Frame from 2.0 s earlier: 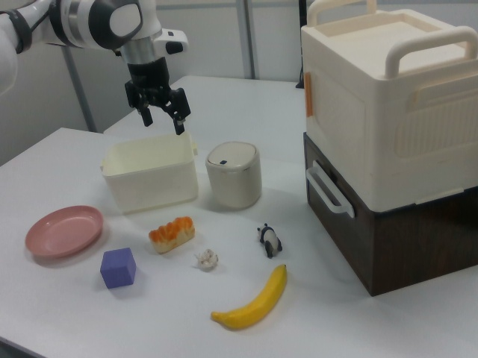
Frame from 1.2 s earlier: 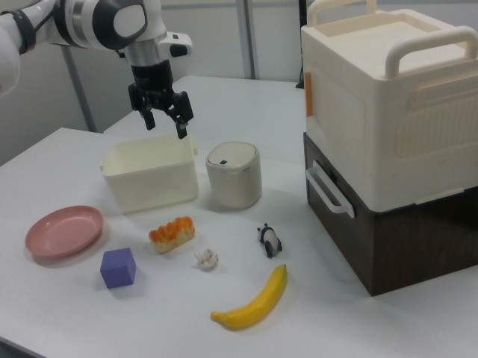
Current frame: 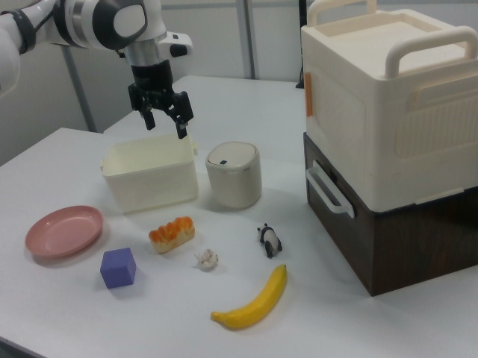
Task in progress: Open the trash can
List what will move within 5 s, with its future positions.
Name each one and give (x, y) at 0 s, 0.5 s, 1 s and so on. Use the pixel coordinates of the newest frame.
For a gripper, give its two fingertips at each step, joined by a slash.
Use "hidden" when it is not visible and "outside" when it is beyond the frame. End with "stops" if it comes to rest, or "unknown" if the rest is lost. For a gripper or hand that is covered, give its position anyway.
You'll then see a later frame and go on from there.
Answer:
gripper: (183, 136)/(154, 129) (183, 137)/(154, 129) (183, 137)/(154, 129) (186, 138)/(157, 130) (179, 143)/(151, 136) (175, 130)/(173, 129) (200, 134)/(200, 134) (216, 153)/(216, 153) (224, 156)/(224, 156) (227, 163)/(227, 163) (228, 163)/(228, 163)

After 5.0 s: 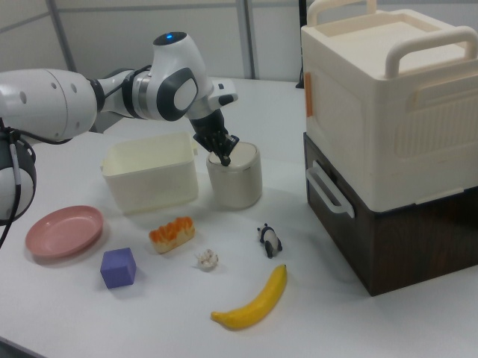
small cream trash can: (235, 175) (235, 175) (235, 175) (235, 175) (235, 175) (235, 175) (235, 174) (235, 170) (235, 166) stops
gripper: (228, 163)/(228, 163) (228, 163)/(228, 163) (229, 153)/(229, 153) (229, 150)/(228, 150) (229, 156)/(229, 155) (229, 161)/(229, 161) (229, 162)/(229, 162) (226, 125)/(226, 125) (178, 100)/(178, 100) (165, 130)/(164, 129) (170, 138)/(159, 135)

